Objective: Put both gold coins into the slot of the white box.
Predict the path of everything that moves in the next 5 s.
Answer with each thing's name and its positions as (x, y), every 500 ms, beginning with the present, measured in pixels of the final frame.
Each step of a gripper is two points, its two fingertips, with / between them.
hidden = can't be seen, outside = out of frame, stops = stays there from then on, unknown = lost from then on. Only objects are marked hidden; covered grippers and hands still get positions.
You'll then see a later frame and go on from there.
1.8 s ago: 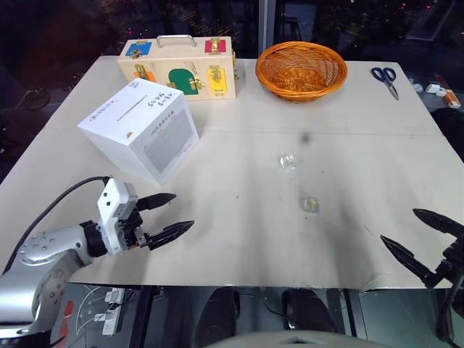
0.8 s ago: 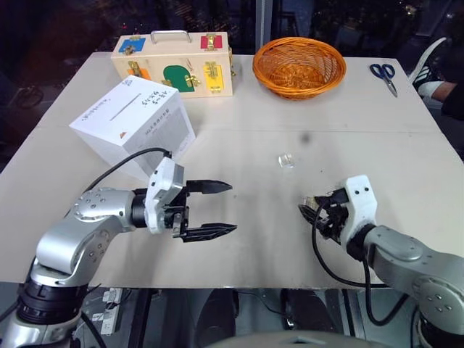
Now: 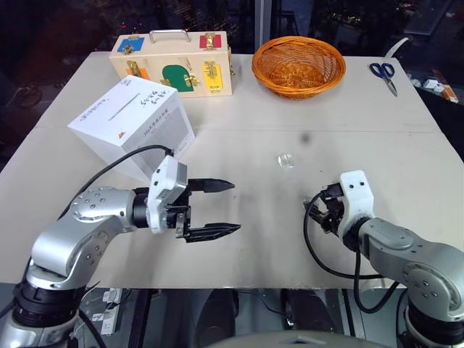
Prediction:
gold coin: (311, 203) (311, 203) (311, 203) (303, 185) (291, 185) (280, 186) (280, 188) (254, 157) (197, 122) (112, 94) (112, 99)
left gripper: (235, 186)/(241, 226) (233, 186)/(240, 226) (231, 187)/(239, 225) (253, 170)/(258, 196) (272, 172)/(272, 186) (278, 181)/(278, 194) (280, 186)/(280, 192) (253, 157)/(254, 162) (196, 124)/(198, 128) (115, 96)/(116, 98) (115, 102)/(116, 105)
right gripper: (313, 199)/(304, 204) (314, 200)/(307, 204) (314, 202)/(310, 204) (306, 183)/(302, 187) (295, 183)/(292, 188) (285, 182)/(281, 189) (284, 184)/(281, 191) (298, 158)/(283, 185) (290, 132)/(269, 173) (254, 111)/(236, 155) (256, 116)/(237, 160)

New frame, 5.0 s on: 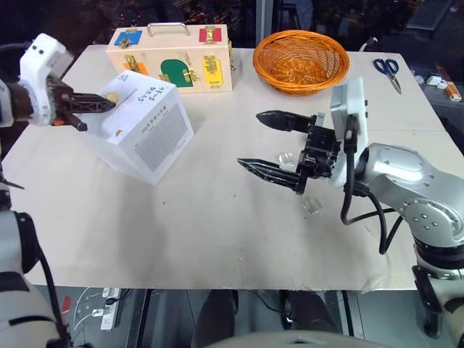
gold coin: (286, 159) (286, 159) (286, 159) (286, 159) (286, 159) (286, 159) (286, 159) (286, 159) (284, 147) (272, 134) (257, 138)
left gripper: (115, 102)/(116, 105) (114, 105)/(115, 107) (114, 106)/(116, 108) (115, 106)/(116, 109) (109, 103)/(123, 111) (175, 133)/(190, 155) (218, 170)/(230, 210) (215, 168)/(228, 205) (217, 159)/(231, 190) (235, 141)/(244, 159) (251, 131)/(258, 143)
right gripper: (256, 116)/(237, 160) (257, 121)/(239, 165) (257, 122)/(239, 166) (257, 123)/(239, 166) (257, 124)/(239, 168) (281, 135)/(260, 167) (291, 155)/(279, 165) (291, 157)/(285, 162) (288, 145)/(285, 147) (274, 128)/(271, 132) (259, 131)/(256, 136)

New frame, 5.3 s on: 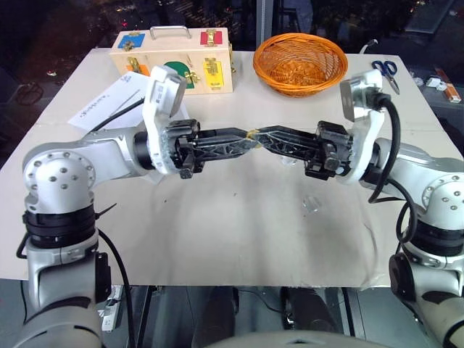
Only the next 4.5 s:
gold coin: (254, 138) (256, 138) (254, 138) (254, 137) (254, 137) (193, 113) (132, 89) hidden hidden hidden
left gripper: (251, 134)/(257, 143) (253, 136)/(260, 142) (250, 133)/(254, 139) (250, 132)/(253, 139) (251, 134)/(254, 138) (190, 111)/(193, 114) (130, 87)/(132, 90) (117, 83)/(121, 85) (116, 77)/(123, 79) (195, 121)/(209, 134)
right gripper: (257, 130)/(253, 136) (258, 129)/(254, 135) (257, 130)/(254, 136) (257, 129)/(253, 135) (257, 129)/(253, 134) (267, 113)/(259, 135) (277, 96)/(264, 136) (279, 95)/(265, 138) (281, 103)/(266, 144) (332, 148)/(310, 181)

